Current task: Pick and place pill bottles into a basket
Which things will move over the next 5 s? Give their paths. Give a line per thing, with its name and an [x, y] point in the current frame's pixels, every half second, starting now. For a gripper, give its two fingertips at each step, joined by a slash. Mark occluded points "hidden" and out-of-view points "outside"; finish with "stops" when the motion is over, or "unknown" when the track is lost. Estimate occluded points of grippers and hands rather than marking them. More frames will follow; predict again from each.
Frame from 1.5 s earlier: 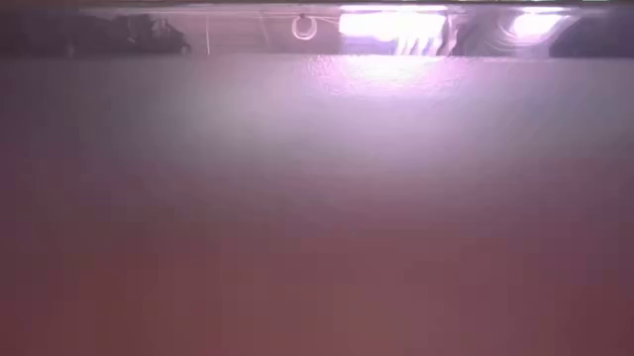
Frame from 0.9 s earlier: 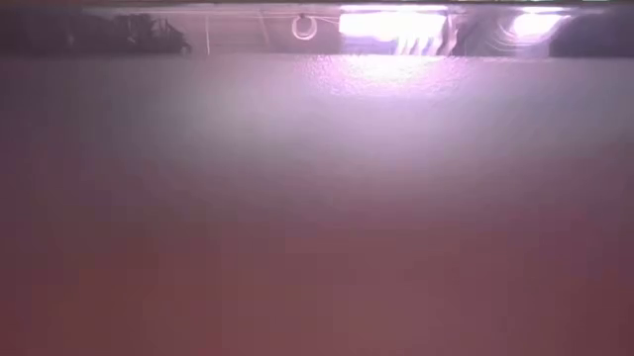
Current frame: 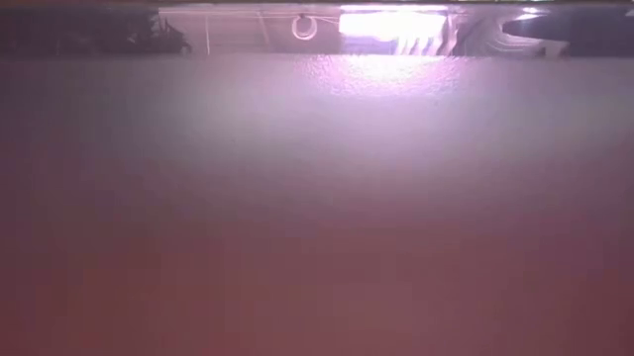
right gripper: [502, 26]/[504, 31] [502, 31]/[504, 36] [502, 37]/[504, 42] [502, 41]/[504, 45] [502, 41]/[504, 45] [505, 45]/[507, 50] [505, 48]/[508, 53] outside outside outside outside

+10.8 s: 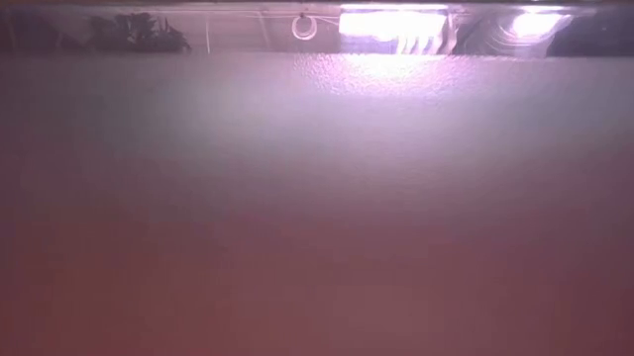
right gripper: outside outside outside outside outside outside [390, 129]/[430, 129] [394, 143]/[434, 143] [391, 147]/[438, 147] [388, 151]/[443, 151] [392, 137]/[454, 137]

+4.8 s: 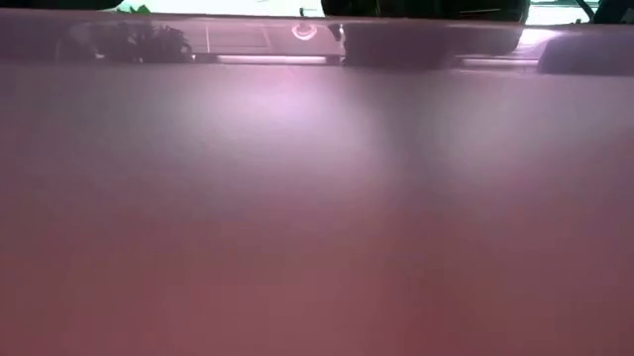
left gripper: outside outside outside outside outside outside outside outside [192, 38]/[239, 38] [198, 72]/[233, 72] outside
right gripper: [386, 153]/[446, 153] [401, 114]/[466, 114] [379, 67]/[448, 27] [388, 14]/[441, 10] outside outside outside outside outside outside outside

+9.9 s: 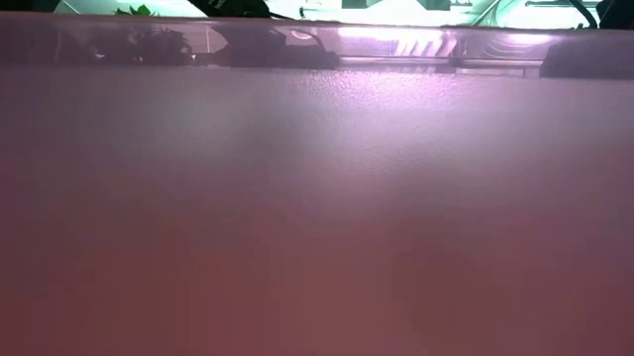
white pill bottle: hidden hidden hidden hidden hidden hidden hidden hidden [269, 22] [267, 26] [311, 22]
left gripper: outside outside outside [213, 64]/[274, 69] outside outside outside outside [230, 40]/[307, 36] [231, 55]/[305, 47] [265, 38]/[342, 30]

